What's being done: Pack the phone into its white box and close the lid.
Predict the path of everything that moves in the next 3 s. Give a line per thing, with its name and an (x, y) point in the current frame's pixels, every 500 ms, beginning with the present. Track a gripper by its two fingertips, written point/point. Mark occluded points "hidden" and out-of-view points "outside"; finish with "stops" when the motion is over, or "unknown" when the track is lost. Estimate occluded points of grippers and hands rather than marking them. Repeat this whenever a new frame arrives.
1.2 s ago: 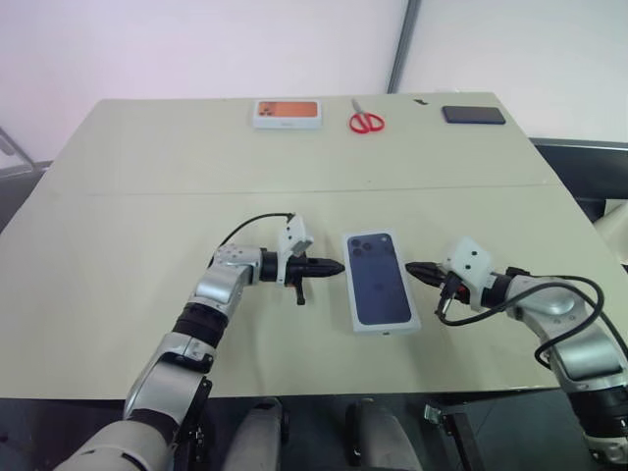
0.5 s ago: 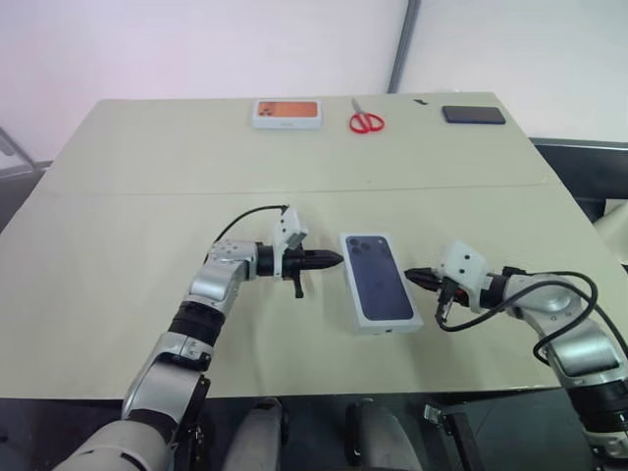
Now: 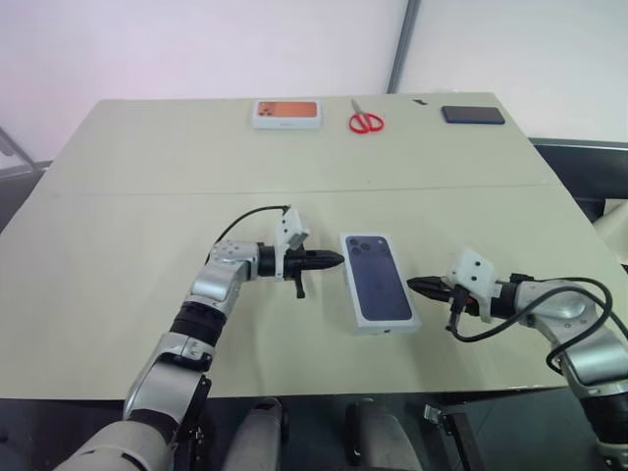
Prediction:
left gripper: (344, 257)/(344, 260) (348, 226)/(348, 229) (364, 265)/(364, 268) (363, 235)/(363, 238) (342, 242)/(346, 250) (256, 226)/(278, 250) (176, 265)/(204, 287)
right gripper: (407, 281)/(407, 284) (409, 249)/(409, 252) (388, 299)/(387, 302) (385, 246)/(384, 250) (381, 251)/(376, 262) (401, 235)/(382, 275) (432, 251)/(412, 289)

